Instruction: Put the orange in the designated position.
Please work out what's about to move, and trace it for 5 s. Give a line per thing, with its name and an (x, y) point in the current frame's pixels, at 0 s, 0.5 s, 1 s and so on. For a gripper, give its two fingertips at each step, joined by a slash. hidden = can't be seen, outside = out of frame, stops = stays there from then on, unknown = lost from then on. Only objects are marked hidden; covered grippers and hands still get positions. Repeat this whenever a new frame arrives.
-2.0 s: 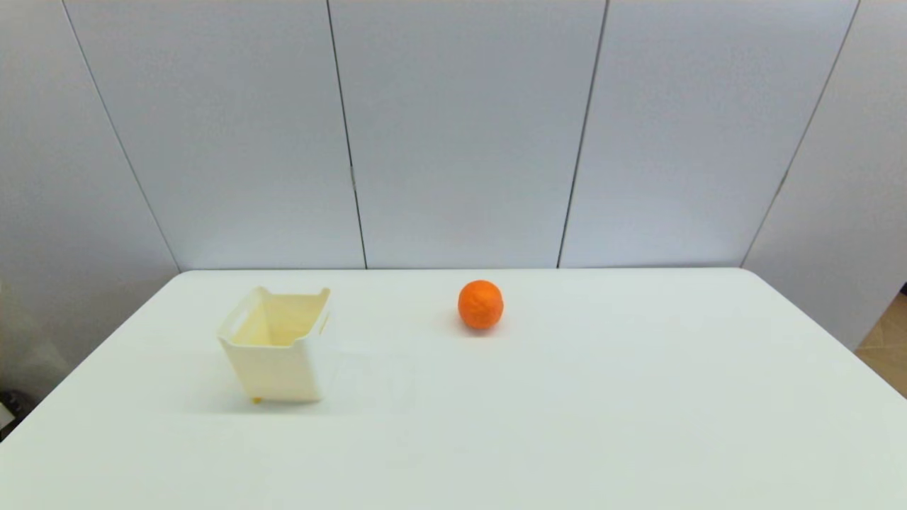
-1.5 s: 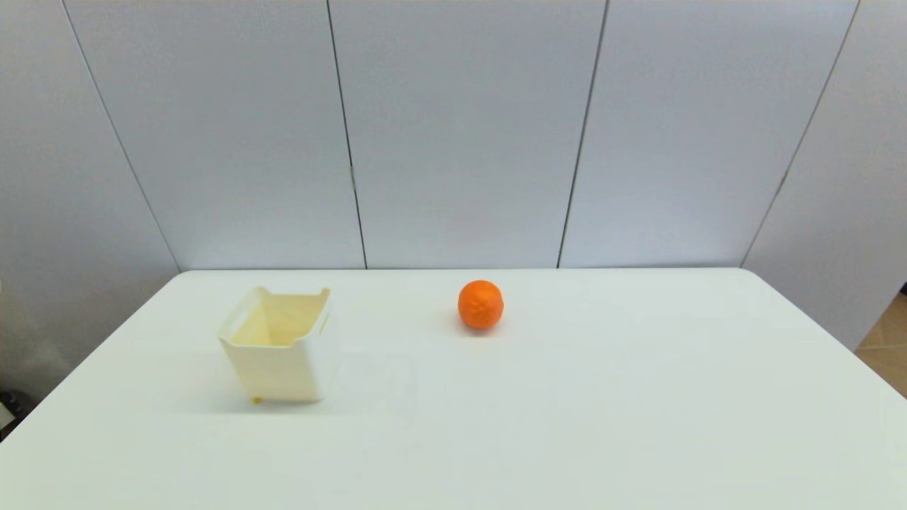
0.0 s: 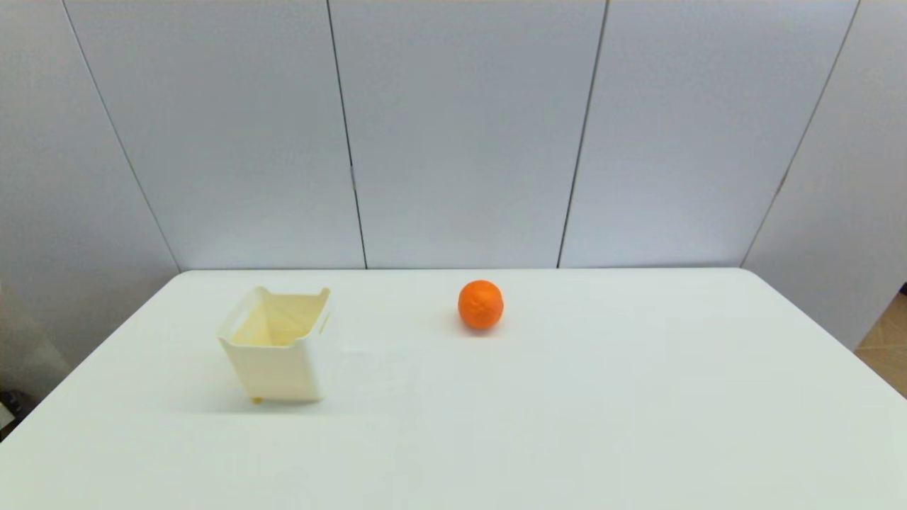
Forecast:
robot's left gripper: outside outside (58, 35)/(153, 49) (309, 73)/(374, 82) (420, 179)/(474, 193) (444, 230)/(495, 246) (455, 258)/(504, 276) (460, 275)/(507, 293) (466, 288)/(513, 307) (468, 293)/(514, 312) (473, 302)/(506, 315)

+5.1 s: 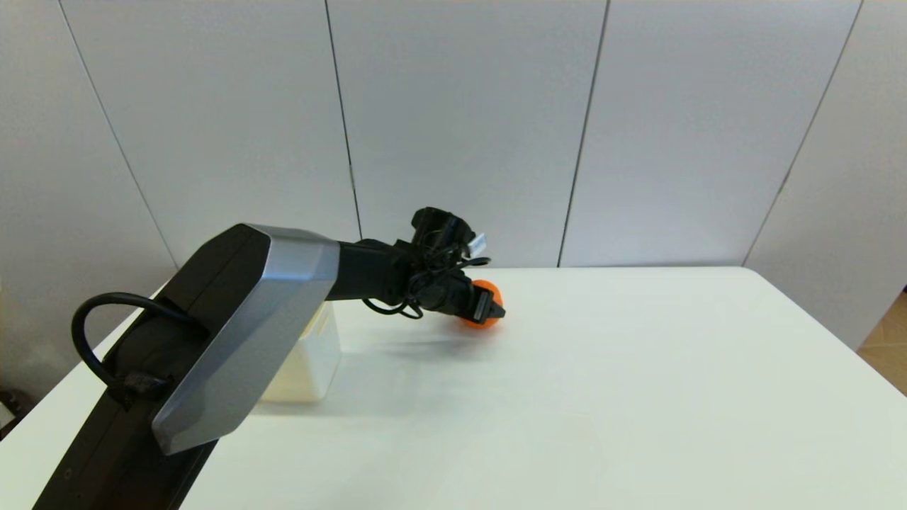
orange: (480, 305) (482, 282) (437, 233) (389, 182) (294, 163) (214, 183) (159, 231) (176, 279) (195, 312) (205, 336) (204, 342)
robot's left gripper: (473, 302)/(505, 315) (475, 278)/(509, 291) (451, 227)/(487, 237) (385, 181)/(423, 186) (283, 159)/(326, 161) (204, 182)/(251, 181) (144, 234)/(194, 230) (166, 286)/(212, 281) (194, 319)/(236, 315) (200, 341)/(241, 337) (199, 347)/(240, 342)

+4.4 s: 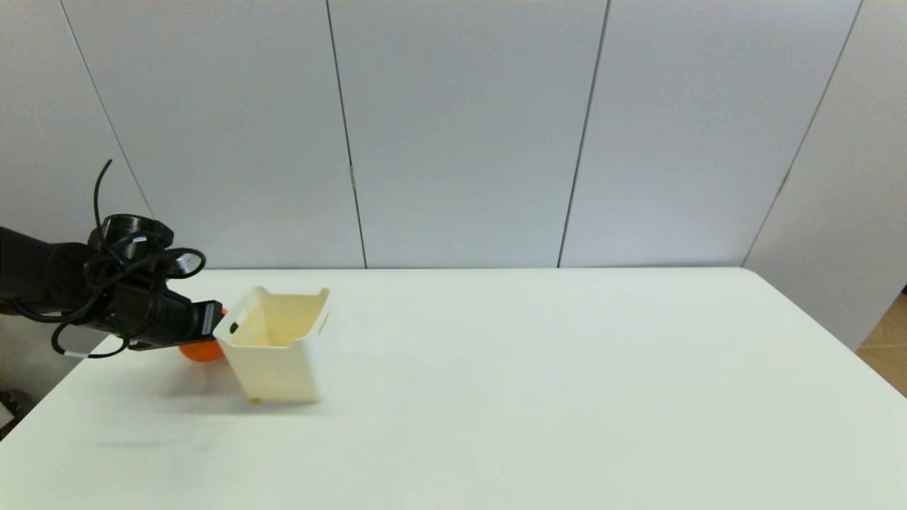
orange: (206, 334) (205, 341) (201, 348) stops
robot's left gripper: (200, 337)/(241, 333) (199, 347)/(240, 343) (193, 349)/(243, 344) (184, 298)/(241, 293) (160, 195)/(224, 191) (146, 108)/(222, 107) (32, 64)/(129, 61) outside outside outside outside

